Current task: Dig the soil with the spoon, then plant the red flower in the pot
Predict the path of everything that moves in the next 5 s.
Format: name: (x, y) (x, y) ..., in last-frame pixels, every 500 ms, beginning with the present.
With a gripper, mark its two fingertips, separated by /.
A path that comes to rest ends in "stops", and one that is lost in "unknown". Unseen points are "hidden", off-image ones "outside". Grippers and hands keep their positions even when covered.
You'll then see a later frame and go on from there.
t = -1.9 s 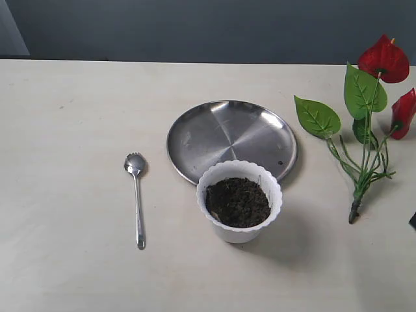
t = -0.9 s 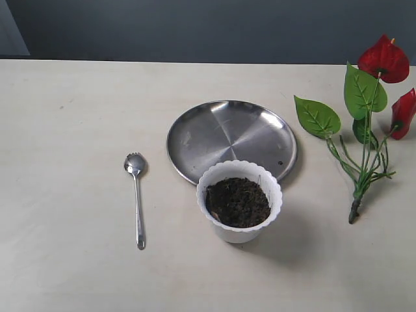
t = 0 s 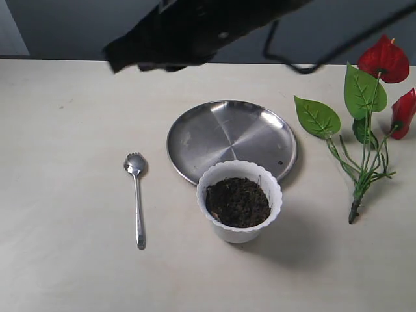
metal spoon: (137, 195) (137, 195) (137, 195) (137, 195) (115, 168) (122, 117) (185, 101) (276, 145) (297, 182) (301, 179) (306, 183)
robot's right gripper: (137, 62)/(137, 62) (94, 169)/(103, 163) (113, 179)/(134, 165) (123, 194)/(141, 181) (120, 182)/(122, 181) (88, 104)/(90, 102) (168, 89)/(169, 86) (272, 136)/(272, 133) (281, 193)/(280, 190) (290, 176)/(289, 173) (288, 189)/(287, 186)

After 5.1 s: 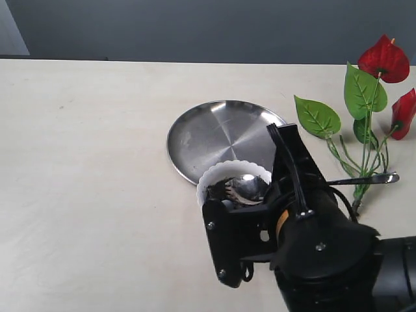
metal spoon: (306, 185) (304, 185) (277, 98) (239, 127) (233, 136) (233, 136) (230, 144) (229, 140) stops
robot's right gripper: (291, 188)/(290, 185) (289, 186)/(289, 183) (269, 68)/(271, 66) (234, 130)/(235, 129) (229, 132)/(230, 131) (229, 132)/(230, 131) (231, 142)/(241, 129) (253, 120)/(274, 106) (354, 121)/(388, 118) (354, 120)/(384, 121) (352, 121)/(385, 120)

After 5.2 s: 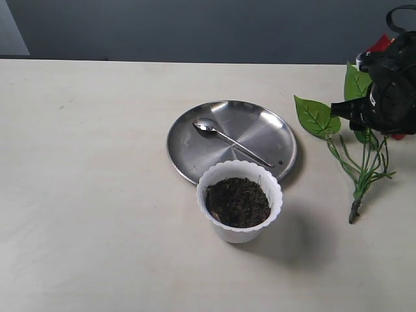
red flower with green leaves: (364, 120) (362, 122) (362, 123) (314, 84) (266, 44) (221, 68) (215, 99) (212, 99) (205, 95) (197, 91) (204, 97)
robot's right gripper: (361, 130)/(394, 131) (352, 139)/(375, 140) (370, 136)/(372, 136) (375, 22)/(376, 22) (284, 20)/(285, 19) (225, 73)/(226, 72) (216, 121)/(217, 120) (215, 125)/(216, 124) (213, 115)/(214, 114) (199, 110)/(200, 110) (210, 122)/(211, 121)

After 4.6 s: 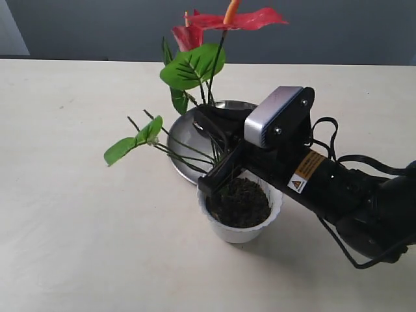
red flower with green leaves: (195, 90) (206, 99) (201, 109) (180, 121) (184, 118) (182, 113) (175, 107) stops
robot's right gripper: (200, 112)/(201, 111) (212, 126)/(213, 125) (200, 142)/(201, 141) (204, 161)/(208, 156) (214, 180)/(229, 164) (232, 186)/(247, 170) (273, 220)/(283, 205) (303, 230)/(303, 228) (329, 198)/(328, 198) outside outside

